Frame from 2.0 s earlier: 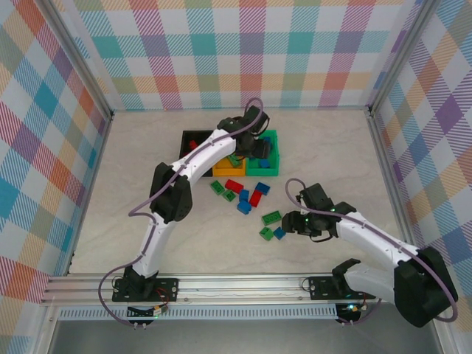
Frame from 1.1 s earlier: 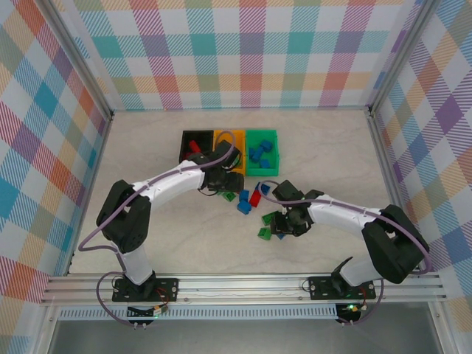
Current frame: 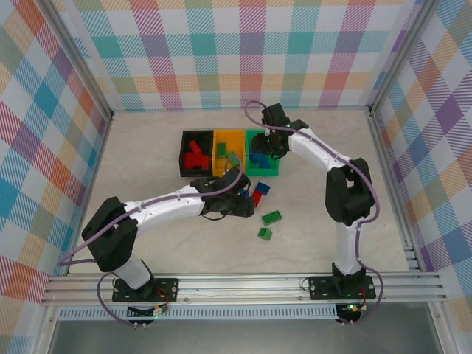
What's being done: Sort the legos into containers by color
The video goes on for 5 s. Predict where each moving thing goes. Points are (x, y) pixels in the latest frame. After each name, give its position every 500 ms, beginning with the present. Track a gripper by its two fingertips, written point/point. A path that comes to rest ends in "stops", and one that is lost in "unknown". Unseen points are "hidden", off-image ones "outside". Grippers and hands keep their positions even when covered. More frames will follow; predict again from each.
robot's left gripper: (233, 206)/(249, 208) (233, 208)/(250, 211) (235, 207)/(253, 211) (235, 206)/(250, 210) (240, 204)/(252, 207) (251, 165)/(263, 167) (252, 145)/(269, 146) (236, 165)/(254, 166) (217, 183)/(235, 184) (212, 188)/(230, 188) (201, 188)/(220, 187)
robot's right gripper: (257, 148)/(269, 149) (262, 163)/(276, 163) (273, 176)/(288, 177) (278, 184)/(293, 186) (281, 188)/(296, 190) (285, 197)/(300, 199) (287, 210)/(302, 214) (278, 218)/(292, 220) (263, 220)/(279, 223) (256, 206)/(274, 210) (258, 213)/(271, 214)

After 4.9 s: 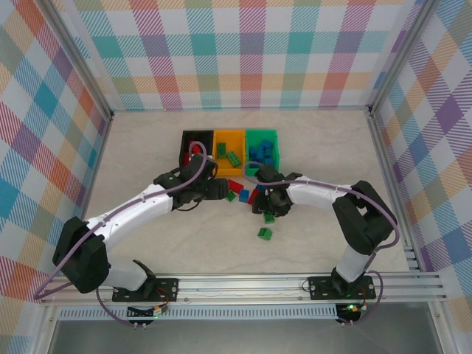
long green lego brick: (269, 215) (269, 215) (253, 191) (228, 164) (222, 158) stops
small green lego brick: (265, 234) (265, 234) (265, 234) (265, 234) (265, 234) (266, 235) (266, 235) hidden hidden (230, 154) (230, 155)
robot's left gripper: (203, 188)/(222, 187) (190, 189)/(208, 186) (176, 194)/(194, 188) (181, 202)/(198, 196) (191, 206)/(208, 201) (196, 200)/(213, 194) (199, 201)/(215, 196) (200, 202)/(216, 197) (197, 202)/(213, 196) (194, 204)/(211, 199) (203, 197)/(220, 191)
robot's right gripper: (257, 211)/(271, 212) (264, 215)/(271, 215) (242, 179)/(249, 179) (224, 148)/(236, 148) (236, 191)/(249, 188) (256, 235)/(270, 230) (261, 238)/(273, 233) (251, 228)/(258, 225) (230, 171)/(238, 170) (226, 155)/(240, 153) (243, 180)/(258, 177)

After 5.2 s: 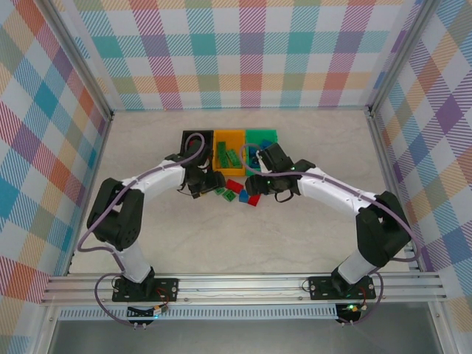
green lego brick: (218, 188) (218, 188) (219, 187) (219, 189) (218, 190) (218, 190) (226, 161) (232, 145) stops
robot's left gripper: (206, 193)/(222, 187) (207, 194)/(222, 188) (213, 190)/(223, 187) (208, 189)/(216, 186) (211, 190)/(224, 187) (214, 193)/(222, 191) (222, 160)/(229, 159) (222, 151)/(238, 150) (202, 169)/(218, 167) (189, 187)/(205, 184) (179, 198)/(195, 192)
robot's right gripper: (249, 188)/(264, 185) (253, 190)/(268, 187) (256, 195)/(271, 192) (256, 194)/(271, 191) (255, 195)/(270, 192) (257, 199)/(271, 196) (257, 199)/(272, 196) (258, 204)/(272, 202) (232, 207)/(246, 203) (221, 201)/(235, 196) (220, 196)/(234, 190)

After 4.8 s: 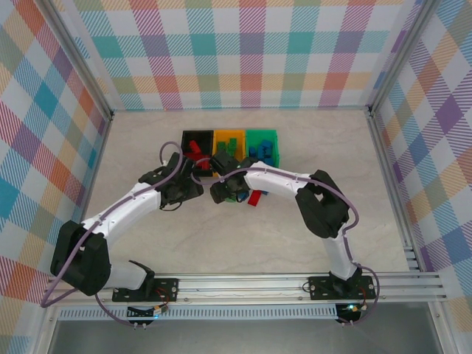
small green lego brick: (230, 197) (230, 197) hidden hidden hidden hidden (233, 190) hidden (236, 164) (238, 166) hidden
robot's left gripper: (180, 194)/(197, 189) (177, 197)/(193, 191) (165, 199)/(180, 191) (164, 201)/(179, 192) (162, 202)/(177, 193) (163, 202)/(178, 194) (163, 203)/(178, 195) (165, 204)/(180, 196) (171, 207)/(185, 199) (177, 204)/(191, 196) (206, 205)/(220, 200)
robot's right gripper: (218, 196)/(233, 190) (220, 196)/(234, 190) (224, 201)/(237, 194) (218, 206)/(231, 200) (222, 198)/(236, 193) (229, 196)/(242, 190) (227, 191)/(238, 187) (228, 183)/(234, 181) (230, 130)/(237, 129) (228, 149)/(241, 147) (246, 176)/(259, 174)

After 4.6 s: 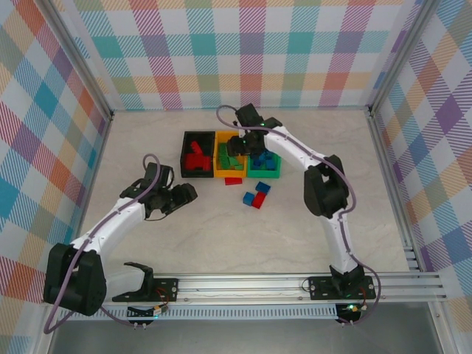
small blue lego brick: (249, 198) (249, 198) (249, 198) (250, 193) (255, 179) (259, 164) (260, 161) (261, 160) hidden hidden hidden
blue lego brick: (263, 188) (263, 188) (263, 188) (263, 188) (263, 188) (263, 188) (263, 188) (263, 188) (260, 188) (262, 190) (260, 169)
robot's left gripper: (180, 204)/(194, 196) (214, 202)/(228, 198) (238, 199)/(253, 198) (242, 199)/(254, 200) (244, 196)/(249, 196) (260, 151)/(266, 151) (244, 159)/(261, 160) (224, 168)/(242, 168) (211, 174)/(230, 174) (208, 180)/(226, 180) (212, 187)/(230, 186)
robot's right gripper: (231, 152)/(243, 151) (251, 182)/(264, 180) (273, 190)/(288, 189) (282, 195)/(297, 196) (283, 197)/(298, 198) (284, 202)/(299, 204) (276, 206)/(292, 208) (260, 189)/(277, 192) (251, 183)/(268, 186) (257, 186)/(267, 187) (259, 154)/(270, 154)

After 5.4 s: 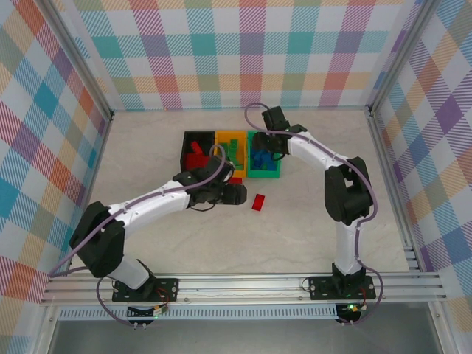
long red lego brick: (258, 202) (258, 202) (258, 202) (257, 202) hidden (268, 214) (271, 219) (271, 219) hidden (204, 142) (198, 137)
robot's left gripper: (225, 195)/(242, 196) (243, 200)/(260, 202) (244, 204)/(260, 208) (253, 205)/(258, 206) (250, 204)/(255, 205) (233, 179)/(235, 179) (206, 163)/(212, 162) (203, 180)/(211, 179) (199, 186)/(208, 185) (183, 194)/(193, 191) (176, 197)/(186, 194)
robot's right gripper: (257, 144)/(273, 145) (269, 164)/(286, 164) (283, 182)/(301, 184) (287, 188)/(305, 190) (287, 186)/(305, 189) (285, 187)/(303, 189) (276, 191)/(293, 194) (268, 226)/(280, 224) (251, 203)/(255, 203) (218, 163)/(222, 163) (192, 148)/(206, 145)

